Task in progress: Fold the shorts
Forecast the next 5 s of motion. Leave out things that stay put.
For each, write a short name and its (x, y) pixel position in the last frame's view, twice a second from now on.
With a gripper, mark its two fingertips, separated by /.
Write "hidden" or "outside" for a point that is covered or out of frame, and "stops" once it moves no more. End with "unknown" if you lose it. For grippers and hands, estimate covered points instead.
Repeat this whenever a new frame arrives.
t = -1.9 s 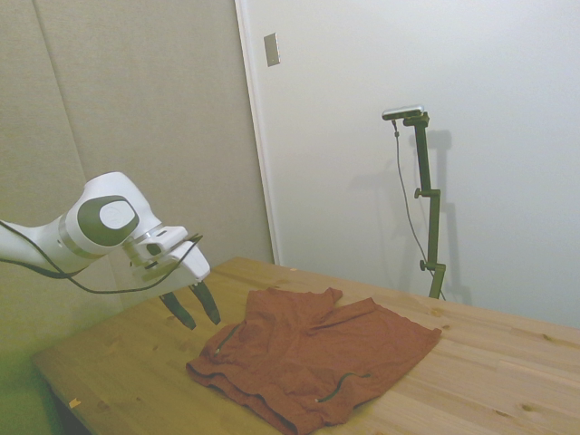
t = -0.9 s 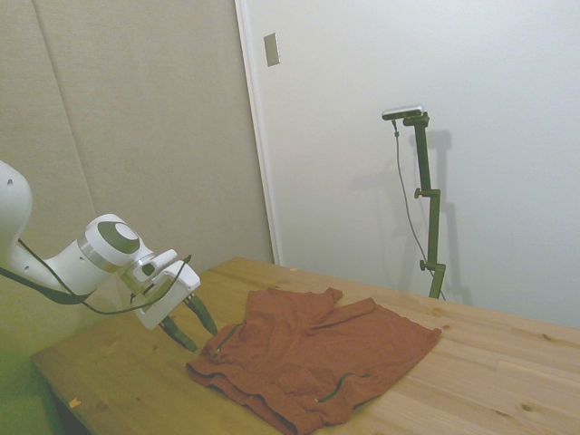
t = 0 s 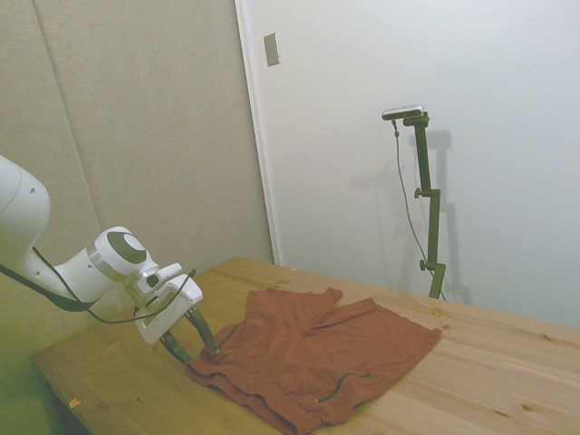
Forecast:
rust-red shorts: (311, 355) (311, 355) (311, 355) (310, 356) (311, 358) (319, 364) (326, 364) (328, 366) stops
gripper: (212, 347)/(193, 363) (211, 356)/(197, 368) (205, 360)/(200, 365) (202, 359)/(202, 359) (201, 336)/(201, 336) (235, 346)/(235, 346) (259, 326)/(259, 326) (273, 365)/(273, 365) (309, 426)/(309, 426) outside/(310, 428) (308, 386)/(287, 376)

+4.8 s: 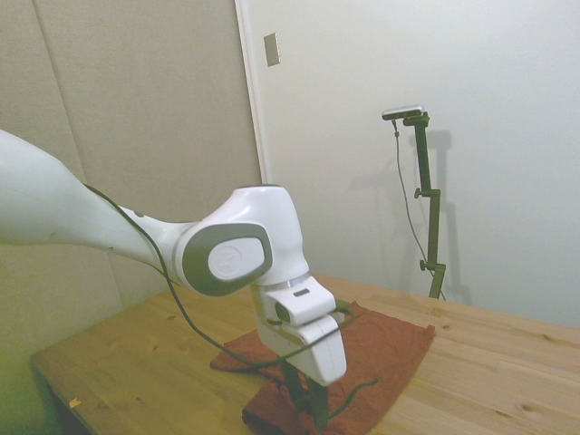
gripper: (319, 423)/(304, 410) (253, 357)/(228, 360) (235, 335)/(213, 357) (215, 334)/(195, 358) (228, 345)/(207, 369) (242, 341)/(221, 364) (254, 337)/(234, 359) (258, 330)/(238, 350) (255, 339)/(245, 349) (255, 345)/(253, 347) (298, 309)/(296, 310)

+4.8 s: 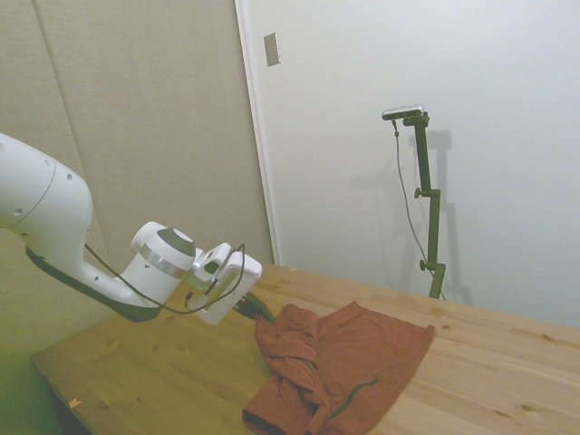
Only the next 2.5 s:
rust-red shorts: (335, 368) (343, 370) (346, 372) stops
gripper: (273, 320)/(271, 321) (329, 308)/(329, 308) (369, 294)/(369, 294) (413, 305)/(412, 305) (417, 299)/(404, 298) (317, 305)/(296, 295)

